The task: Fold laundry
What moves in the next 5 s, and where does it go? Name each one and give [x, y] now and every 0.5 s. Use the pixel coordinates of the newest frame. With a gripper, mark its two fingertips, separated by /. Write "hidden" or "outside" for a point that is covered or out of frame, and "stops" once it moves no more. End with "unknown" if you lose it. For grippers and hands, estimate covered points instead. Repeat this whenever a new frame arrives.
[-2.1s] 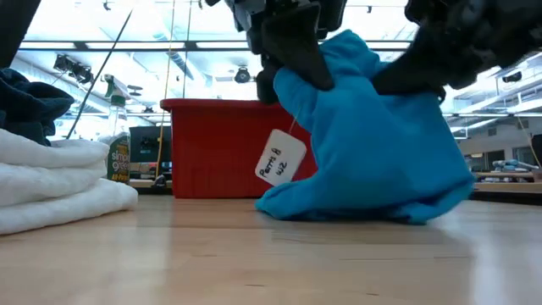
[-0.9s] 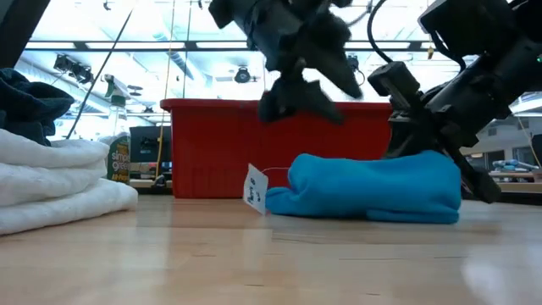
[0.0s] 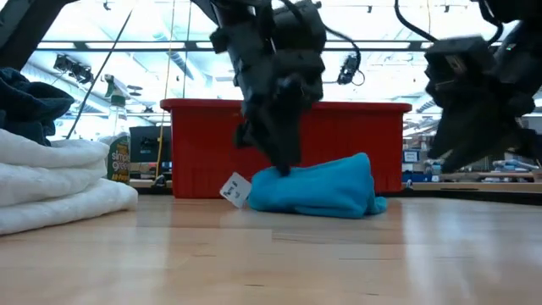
robot's left gripper: [285, 174]/[295, 165] [300, 97]/[303, 85] [280, 106]/[277, 90] [253, 79]/[253, 63] [273, 58]/[275, 41] [276, 46]/[276, 46] [273, 47]/[273, 47] [253, 49]/[253, 49] [253, 54]/[253, 54] [216, 129]/[217, 127] [240, 180]/[248, 168]
robot's right gripper: [431, 159]/[444, 173] [439, 144]/[455, 158] [460, 184]/[474, 191] [448, 141]/[454, 144] [418, 115]/[422, 119] [411, 113]/[415, 117] [388, 176]/[389, 177] [391, 160]/[393, 161] [403, 189]/[404, 190] [367, 147]/[368, 148] [344, 183]/[345, 184]

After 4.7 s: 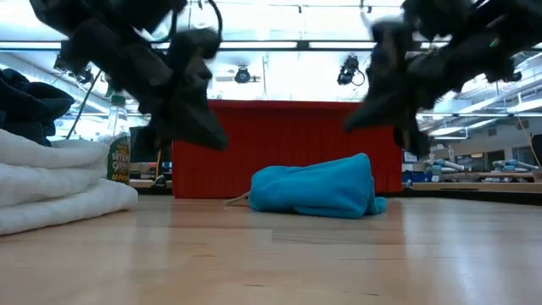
turquoise garment with tag: [318, 188] [323, 188] [327, 188] [327, 188] [324, 189] [321, 190] [307, 178] [290, 163] [254, 148] [217, 123] [234, 93]
robot's left gripper: [225, 146]/[228, 141] [251, 191]/[263, 174] [263, 208]/[281, 186] [272, 202]/[287, 179] [272, 202]/[289, 177] [266, 208]/[280, 191] [274, 198]/[275, 197] [261, 147]/[262, 146] [210, 119]/[210, 118] [150, 67]/[150, 67] [182, 81]/[189, 62]
robot's right gripper: [343, 126]/[343, 127] [347, 194]/[348, 195] [330, 113]/[332, 117] [353, 139]/[356, 144] [354, 179]/[384, 204] [321, 197]/[342, 220] [325, 201]/[329, 206] [309, 165]/[312, 171] [274, 113]/[277, 120] [252, 73]/[254, 81] [264, 51]/[266, 57]

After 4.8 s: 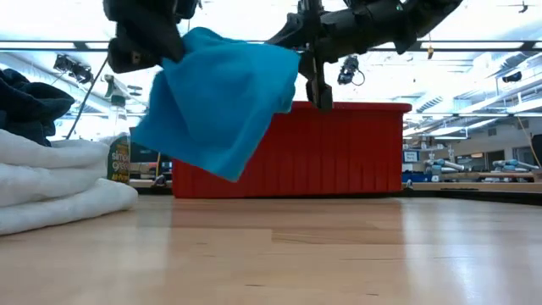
turquoise garment with tag: [218, 100] [258, 82] [283, 72] [287, 70] [284, 76] [273, 91] [265, 97] [267, 90] [298, 94] [320, 141] [308, 170]
robot's left gripper: [180, 73]/[183, 65] [202, 68]/[209, 36] [261, 8]/outside [271, 12]/outside outside [281, 22]/[281, 20] outside outside [282, 10]/[282, 6] [269, 136]/[269, 135] [250, 161]/[252, 160]
robot's right gripper: [249, 59]/[251, 65] [295, 31]/[296, 35] outside [296, 6]/[298, 8] [292, 15]/[294, 16] [302, 45]/[312, 61] outside/[313, 57] [295, 21]/[295, 27] [320, 12]/[320, 13] [377, 119]/[377, 122] [343, 173]/[345, 175]

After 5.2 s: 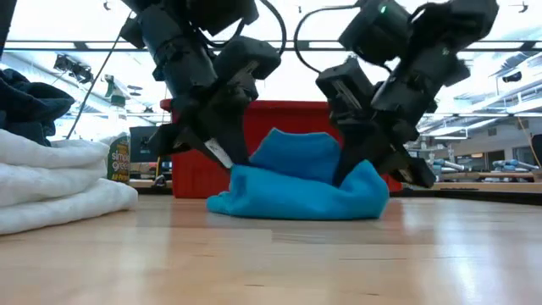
turquoise garment with tag: [303, 181] [293, 181] [290, 187] [293, 187] [316, 188] [303, 133] [258, 42] [89, 7] [21, 32] [13, 49] [10, 42]
robot's left gripper: [239, 175]/[244, 170] [230, 150]/[259, 128] [211, 154]/[247, 134] [219, 190]/[253, 175] [250, 221]/[274, 209] [307, 208]/[309, 207] [230, 45]/[231, 43] [42, 10]/[42, 7] outside outside outside
robot's right gripper: [337, 192]/[340, 195] [310, 165]/[327, 193] [322, 160]/[344, 191] [330, 190]/[352, 217] [328, 201]/[345, 221] [347, 217]/[350, 221] [269, 67]/[271, 74] outside/[127, 2] [0, 6]/[8, 17] outside/[11, 77] outside/[16, 71]

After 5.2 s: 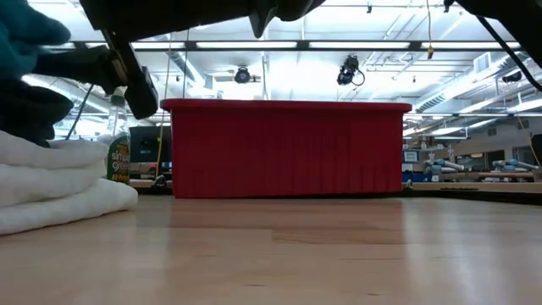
turquoise garment with tag: [8, 41] [10, 64] [14, 73] [14, 73] [19, 71] [19, 71] [19, 71] [19, 71] [19, 71] [18, 78] [15, 84]
robot's left gripper: outside outside outside outside outside [137, 35]/[137, 21] [197, 65]/[202, 56] [229, 83]/[234, 77] [244, 106]/[255, 98] [247, 142]/[260, 137] [241, 166]/[254, 166]
robot's right gripper: outside/[9, 60] outside/[33, 66] outside [5, 37]/[8, 41] outside/[95, 12] [219, 54]/[230, 63] [259, 105]/[267, 113] [264, 123]/[274, 134] [271, 111]/[279, 123] [284, 100]/[294, 109] [289, 106]/[300, 113]

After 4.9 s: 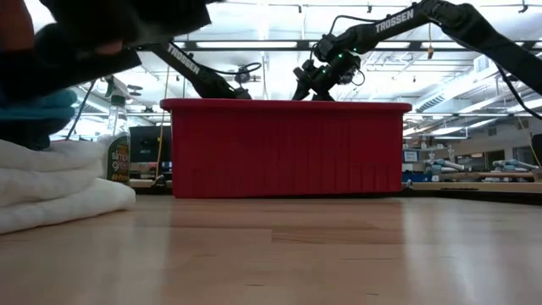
turquoise garment with tag: [15, 86] [16, 77] stops
gray garment: hidden hidden [250, 97] [242, 81] [239, 64] [291, 53] [371, 76] [401, 115] [398, 118] [358, 100] [335, 66]
robot's left gripper: [243, 167]/[256, 165] [243, 169]/[243, 169] [250, 77]/[251, 77] outside outside outside outside outside [374, 79]/[420, 41] outside outside
robot's right gripper: [288, 104]/[299, 112] [291, 108]/[302, 114] [291, 102]/[296, 109] outside outside outside outside outside outside outside outside

